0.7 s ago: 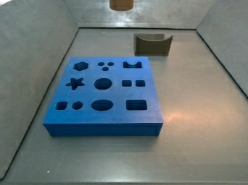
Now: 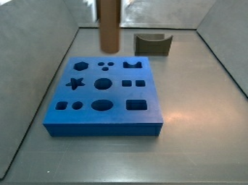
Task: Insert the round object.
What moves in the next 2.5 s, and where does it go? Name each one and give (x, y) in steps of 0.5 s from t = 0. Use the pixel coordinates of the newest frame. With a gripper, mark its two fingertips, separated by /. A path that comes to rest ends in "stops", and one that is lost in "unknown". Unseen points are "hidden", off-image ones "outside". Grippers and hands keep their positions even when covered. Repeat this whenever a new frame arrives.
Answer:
brown cylinder peg: (110, 24) (101, 46) (102, 66) (105, 74) (107, 78) (106, 80)
gripper: (119, 20)/(98, 20) (105, 49)/(86, 48) (110, 65)/(93, 64) (115, 76)/(98, 74) (115, 77)/(99, 76) (113, 82)/(98, 81)

